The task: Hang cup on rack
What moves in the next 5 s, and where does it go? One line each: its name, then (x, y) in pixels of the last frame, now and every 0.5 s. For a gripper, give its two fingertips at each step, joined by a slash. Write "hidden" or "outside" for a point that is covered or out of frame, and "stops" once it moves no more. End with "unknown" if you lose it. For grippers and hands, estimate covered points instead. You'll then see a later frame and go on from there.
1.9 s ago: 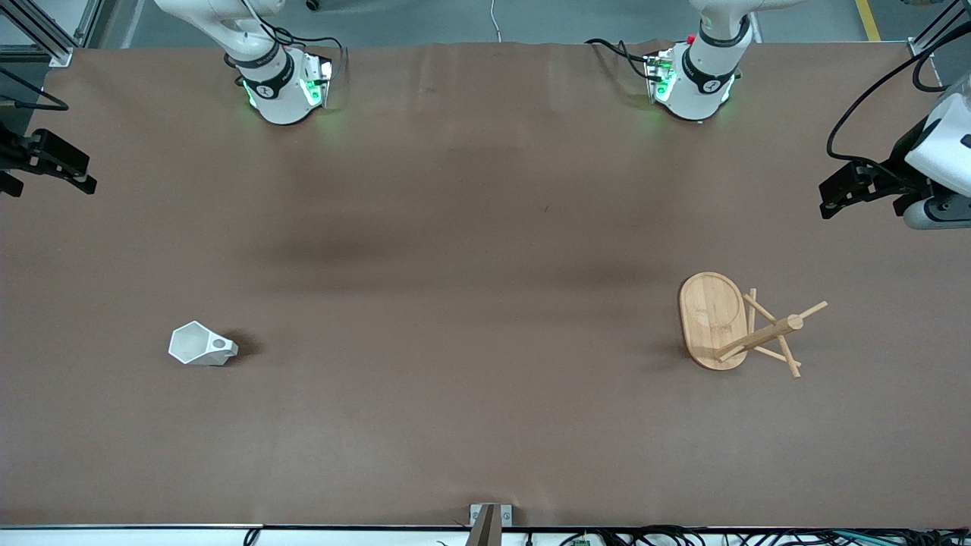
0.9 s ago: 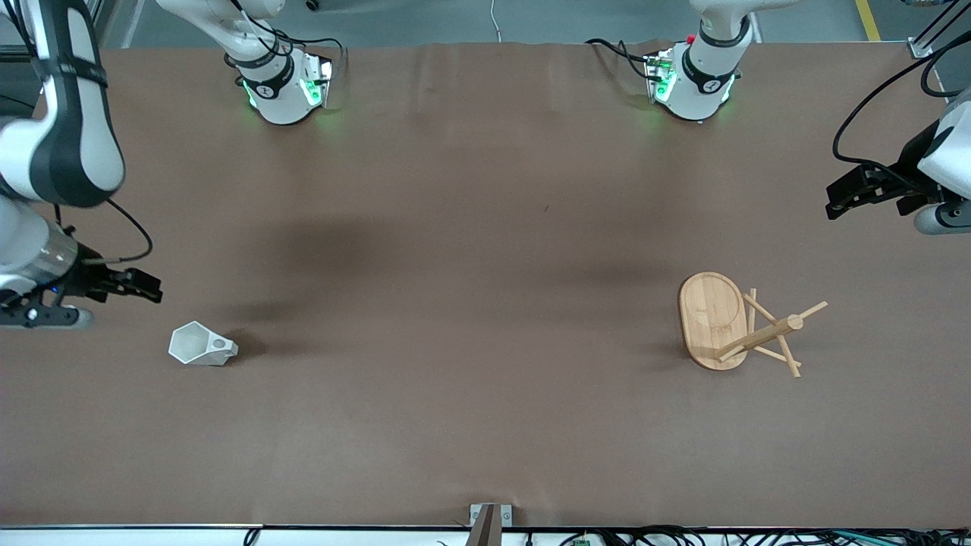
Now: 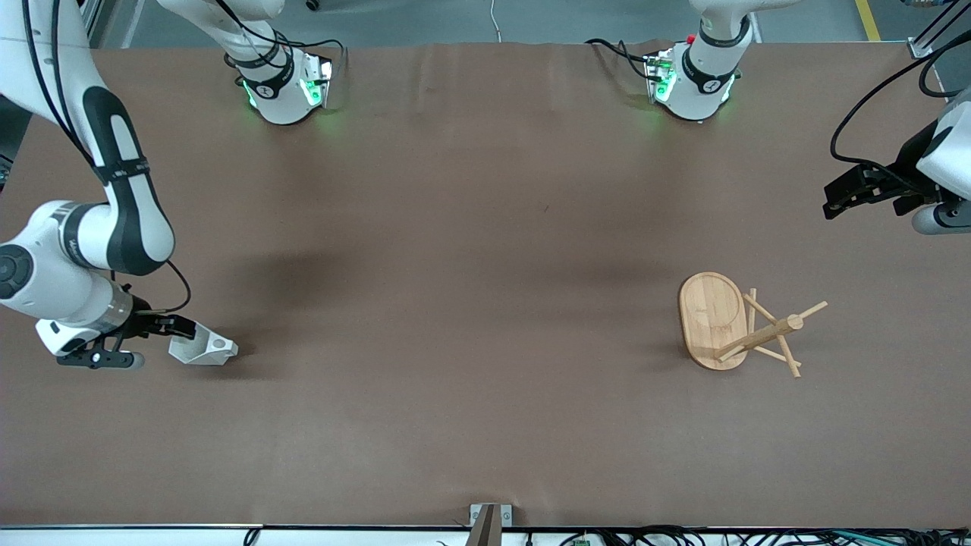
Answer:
white faceted cup: (200, 344) (200, 344) (208, 341) (216, 339) (247, 320) (318, 274) (389, 228) (401, 179) (410, 165) (421, 168) (434, 166)
robot's left gripper: (829, 213)/(893, 210) (829, 213)/(893, 211) (829, 212)/(893, 211) (828, 212)/(892, 211) (775, 200)/(837, 208) (598, 131)/(653, 163) (528, 107)/(570, 154) (506, 129)/(538, 179) (488, 124)/(518, 174) (480, 117)/(511, 167) (473, 112)/(504, 163)
robot's right gripper: (146, 333)/(189, 335) (169, 338)/(200, 340) (184, 341)/(186, 341) (174, 346)/(176, 346) (223, 323)/(225, 323) (324, 286)/(326, 286) (373, 233)/(375, 232) (386, 182)/(387, 182) (396, 171)/(397, 170) (408, 174)/(408, 173) (424, 178)/(425, 177)

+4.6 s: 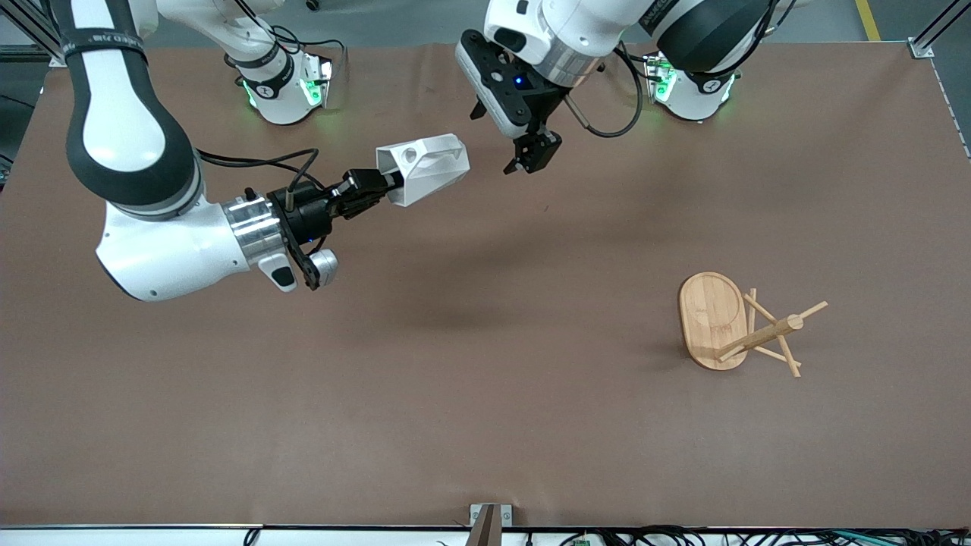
white faceted cup: (422, 168) (435, 166) (448, 164) (456, 165) (464, 165) (505, 208) (577, 257) (641, 274) (676, 272) (710, 274) (730, 280)
robot's left gripper: (478, 115)/(508, 165) (472, 112)/(503, 163) (468, 113)/(500, 164) (467, 119)/(497, 166) (474, 136)/(498, 172) (520, 181)/(550, 215) (568, 223)/(604, 246) (631, 243)/(666, 256) (659, 243)/(694, 251) (703, 249)/(737, 257) (715, 251)/(748, 261)
robot's right gripper: (409, 175)/(410, 174) (426, 177)/(426, 176) (436, 171)/(436, 170) (449, 165)/(450, 164) (447, 170)/(450, 164) (400, 213)/(418, 193) (271, 279)/(298, 270) (182, 305)/(222, 301) (113, 307)/(167, 301) (10, 267)/(76, 266) outside/(37, 188)

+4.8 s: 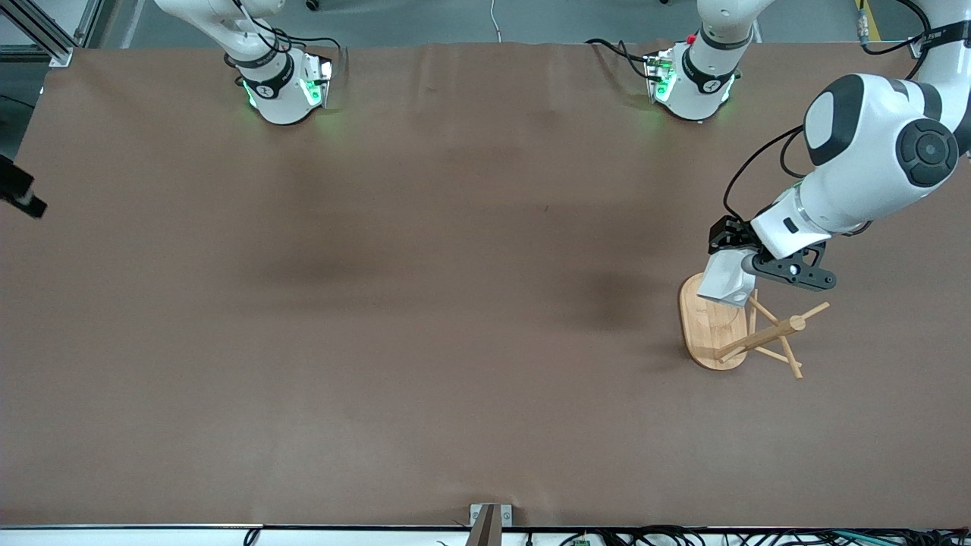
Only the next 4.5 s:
white faceted cup: (727, 276) (733, 284) (739, 291) (742, 304) (745, 336) (743, 329) stops
robot's left gripper: (713, 250)/(746, 259) (714, 252)/(747, 265) (729, 262)/(759, 277) (731, 270)/(761, 285) (730, 275)/(769, 295) (739, 280)/(781, 299) (766, 278)/(815, 290) (754, 279)/(806, 288) (802, 266)/(866, 271) (838, 209)/(907, 211)
robot's right gripper: outside/(41, 213) outside/(46, 187) outside/(61, 194) outside/(64, 194) (5, 192)/(71, 195) (13, 194)/(78, 196) stops

